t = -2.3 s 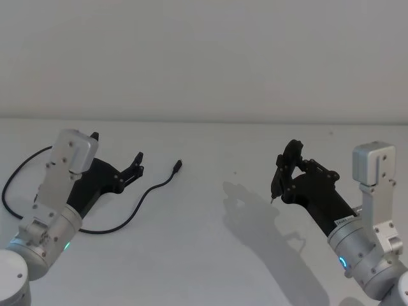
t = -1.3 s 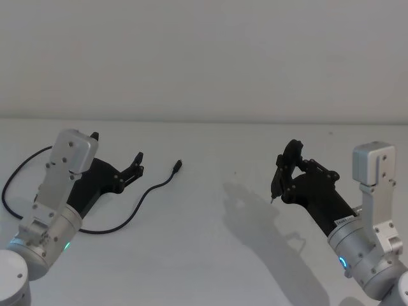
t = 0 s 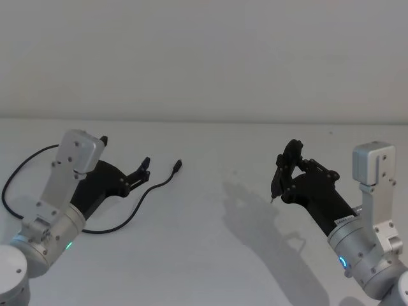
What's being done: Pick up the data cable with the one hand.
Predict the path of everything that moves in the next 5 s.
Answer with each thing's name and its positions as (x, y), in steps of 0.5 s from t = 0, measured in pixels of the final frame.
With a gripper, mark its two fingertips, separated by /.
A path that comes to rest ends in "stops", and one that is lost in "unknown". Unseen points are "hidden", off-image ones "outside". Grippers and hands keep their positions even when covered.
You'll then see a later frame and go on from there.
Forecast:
left gripper: (105, 136)/(148, 158) (114, 150)/(153, 172) (123, 163)/(158, 185) (130, 172)/(164, 194) (136, 178)/(170, 200) (137, 180)/(171, 201) (136, 181)/(171, 201) (140, 183)/(168, 198) (148, 187)/(161, 194) (151, 188)/(159, 193) (153, 190)/(157, 193)

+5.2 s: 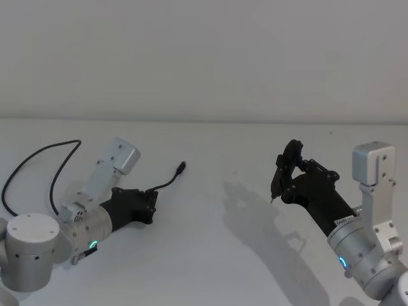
black data cable: (85, 190) (92, 193) (98, 196) (101, 197) stops
black tester screwdriver: (284, 170) (270, 165) (251, 159) (228, 154) (227, 148) (225, 142) (225, 150) (224, 149) (228, 150) (226, 154) (224, 159)
left gripper: (154, 190)/(157, 193) (164, 198)/(167, 200) (171, 204)/(174, 207) (173, 206)/(177, 210) (174, 205)/(177, 209) (174, 205)/(177, 208) (174, 205)/(177, 208) (174, 205)/(177, 208) (175, 207)/(178, 210) stops
right gripper: (280, 157)/(295, 157) (266, 152)/(281, 152) (246, 147)/(260, 147) (222, 142)/(236, 142) (220, 136)/(234, 136) (219, 131)/(233, 130) (218, 138)/(232, 138) (218, 136)/(232, 136) (221, 137)/(235, 136) (219, 142)/(233, 142) (217, 147)/(231, 146)

